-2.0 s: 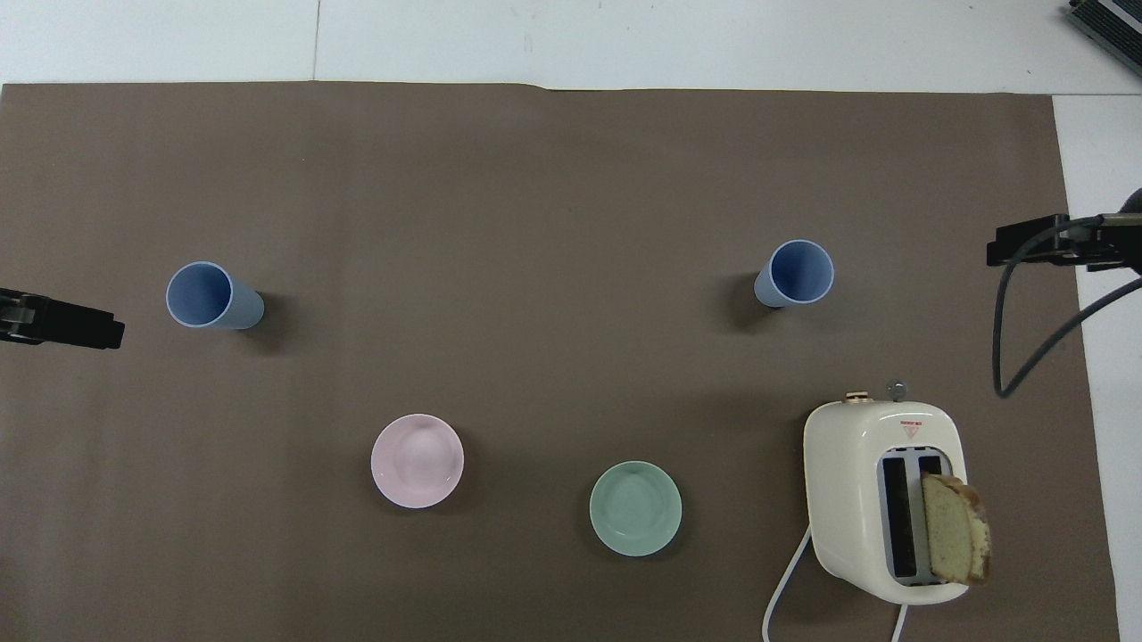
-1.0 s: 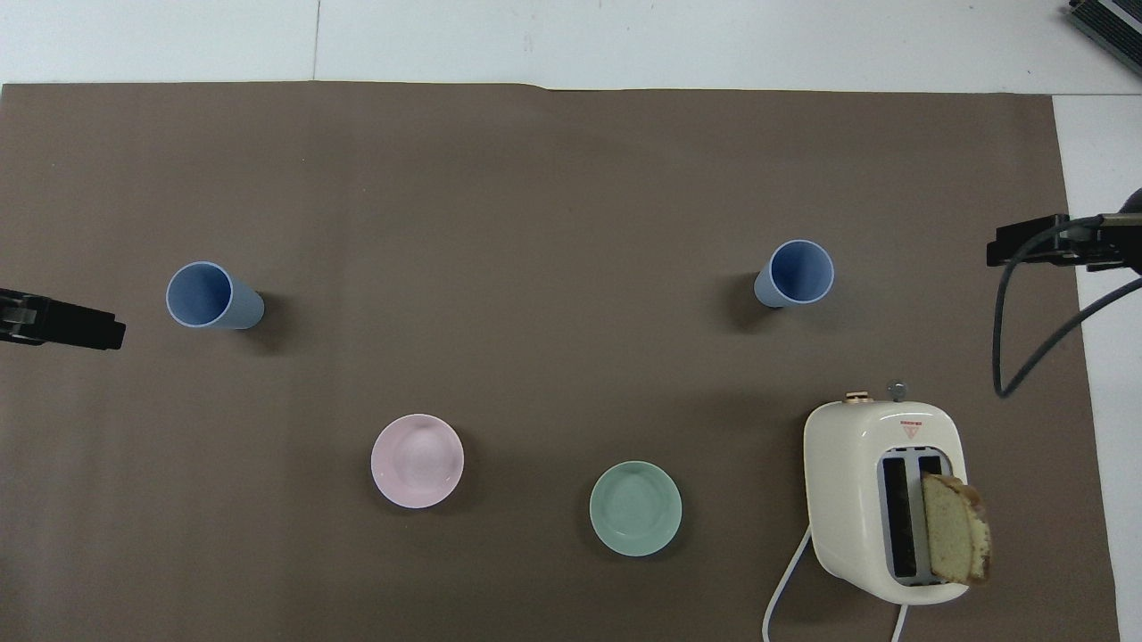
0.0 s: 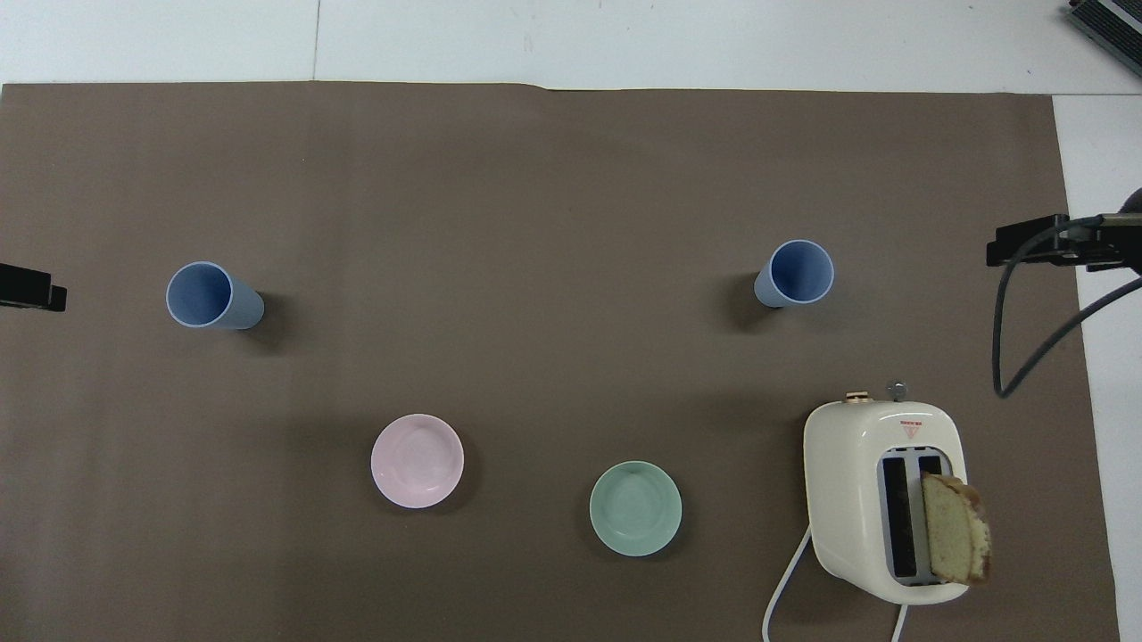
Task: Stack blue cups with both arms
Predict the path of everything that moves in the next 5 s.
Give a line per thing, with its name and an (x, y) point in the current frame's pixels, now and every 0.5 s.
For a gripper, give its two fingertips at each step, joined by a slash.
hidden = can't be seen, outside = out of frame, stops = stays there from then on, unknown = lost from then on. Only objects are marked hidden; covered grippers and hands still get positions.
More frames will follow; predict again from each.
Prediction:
blue cup: (212, 298) (212, 298) (212, 298) (211, 297) (207, 295) (189, 285) (291, 271) (423, 273) (535, 279) (535, 287) (534, 289)
robot's left gripper: (64, 272)/outside (146, 277)/(71, 285) (189, 291)/(119, 298) (175, 299)/(158, 301) (156, 290)/(152, 290) (180, 273)/(176, 274) (356, 278)/(352, 279) (479, 284)/(476, 285) (504, 283)/(500, 284) (507, 290)/(502, 291) (506, 263)/(457, 273)

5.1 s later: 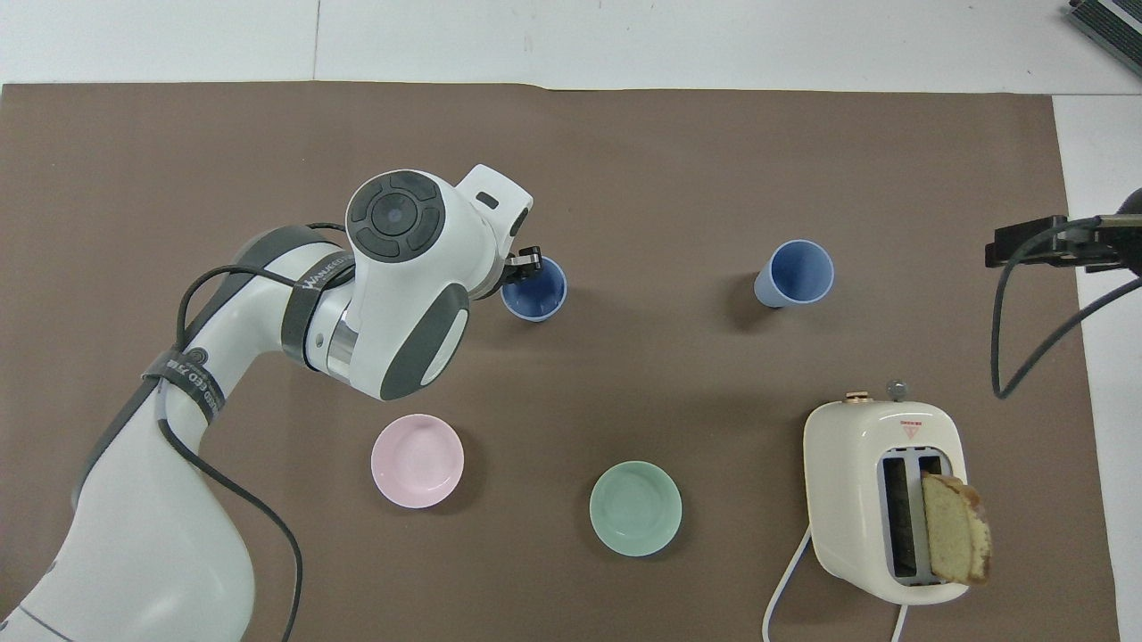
blue cup: (794, 275) (794, 275) (794, 275) (794, 275) (794, 275) (794, 275) (794, 275) (795, 266) (710, 259) (607, 271) (558, 287)
robot's left gripper: (499, 257)/(434, 268) (361, 262)/(275, 259) (238, 275)/(139, 266) (123, 305)/(13, 287) (124, 322)/(18, 303) (109, 320)/(1, 305) (98, 319)/outside stops
robot's right gripper: (1089, 259)/(994, 255) (1085, 257)/(991, 253) (985, 256)/(909, 251) (899, 265)/(832, 264) (880, 271)/(816, 270) (858, 276)/(807, 275) (832, 278)/(823, 278) (820, 260)/(817, 260) (724, 256)/(721, 255) (641, 287)/(637, 287) (584, 300)/(580, 300)

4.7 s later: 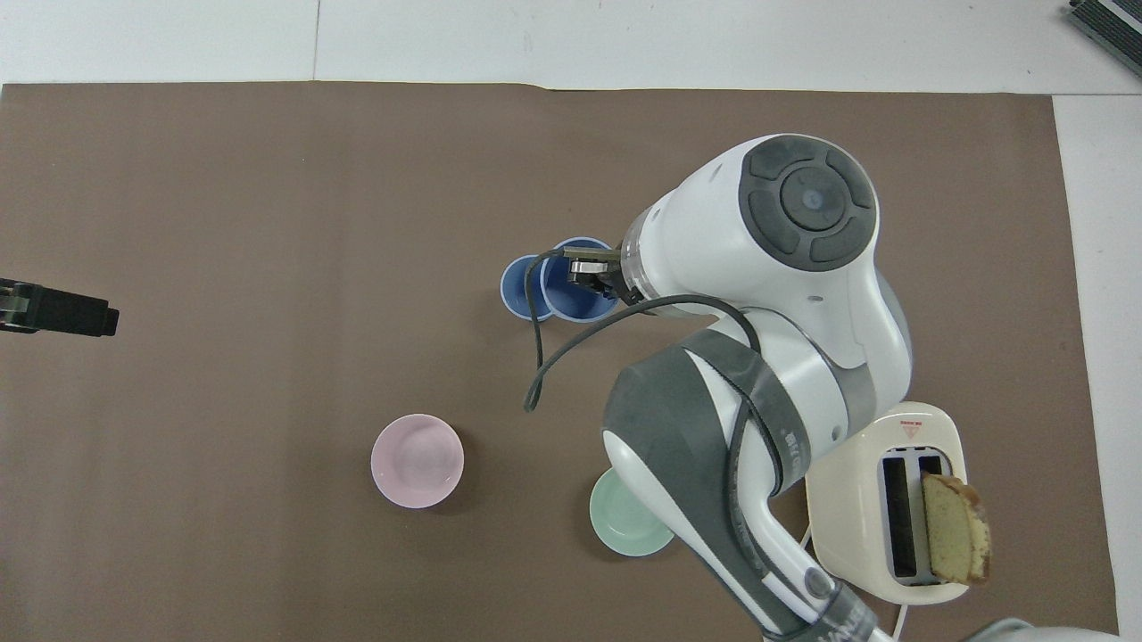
blue cup: (580, 280) (542, 293) (535, 294) (538, 282) (540, 276) (536, 274) (537, 275) (539, 276) (537, 281) stops
robot's right gripper: (620, 290)/(616, 289) (573, 304)/(569, 304) (576, 297)/(572, 296) (577, 285)/(573, 284) (576, 283)/(572, 283) (568, 280)/(564, 280) (576, 280)/(572, 280) (585, 282)/(561, 279) (605, 283)/(544, 275) (720, 251)/(646, 245) (879, 218)/(794, 224)

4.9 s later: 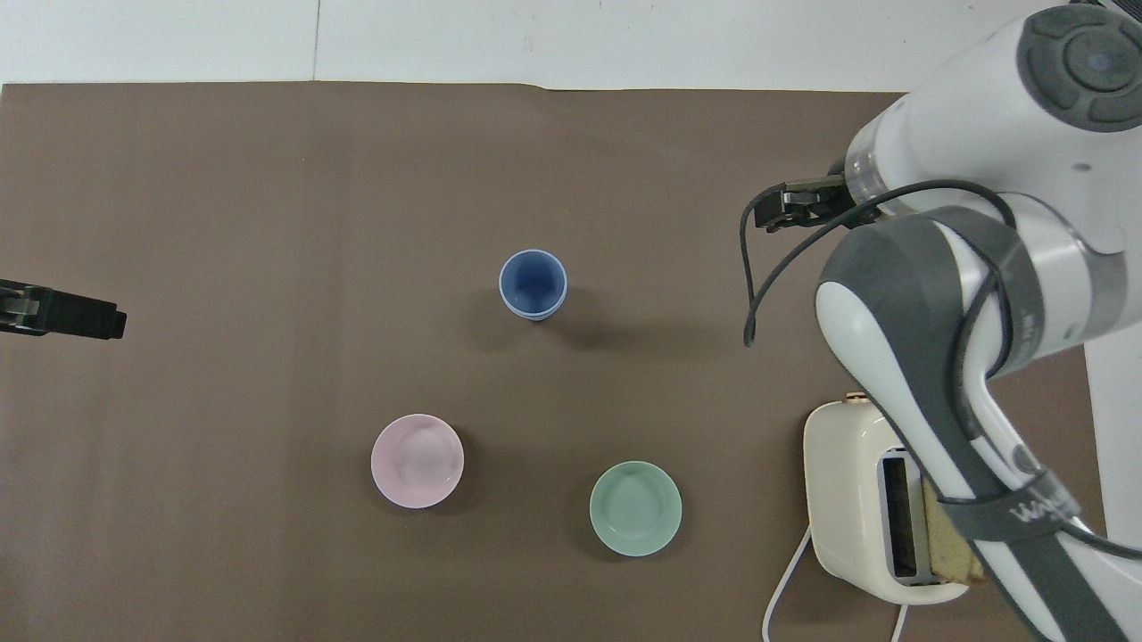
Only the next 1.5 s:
robot's right gripper: (856, 219)/(772, 223) (969, 228)/(879, 235) (1036, 239)/(942, 240) (1062, 243)/(963, 244)

